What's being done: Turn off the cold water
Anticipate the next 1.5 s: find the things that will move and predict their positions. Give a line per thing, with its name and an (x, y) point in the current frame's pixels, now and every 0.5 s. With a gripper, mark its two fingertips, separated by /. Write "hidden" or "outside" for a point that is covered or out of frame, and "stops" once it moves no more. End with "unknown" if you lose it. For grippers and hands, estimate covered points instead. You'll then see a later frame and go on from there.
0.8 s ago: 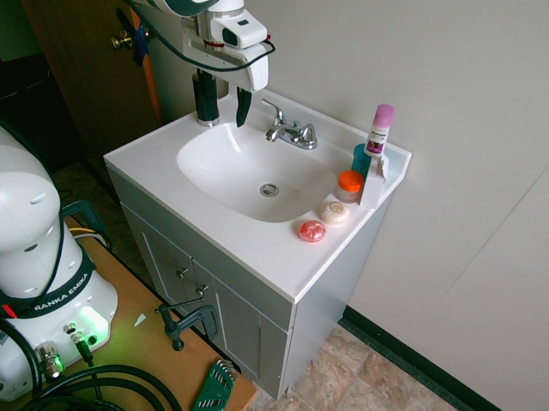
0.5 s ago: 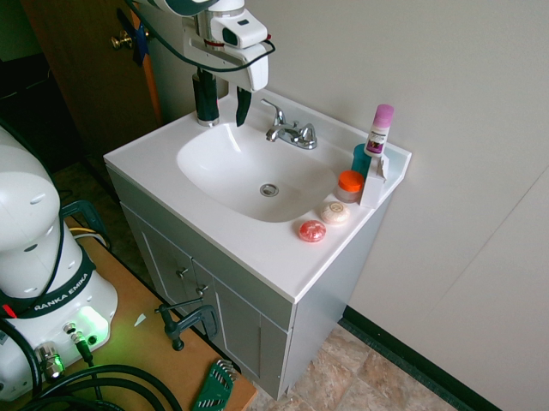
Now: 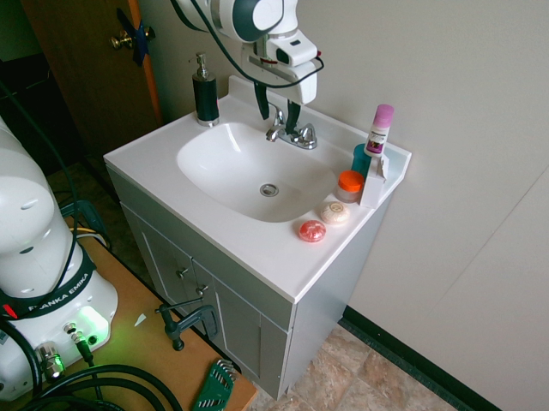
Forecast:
white robot gripper with black fingers: (265, 119)/(288, 134) (296, 137)/(318, 150) (309, 143)/(331, 156) (314, 140)/(336, 153)

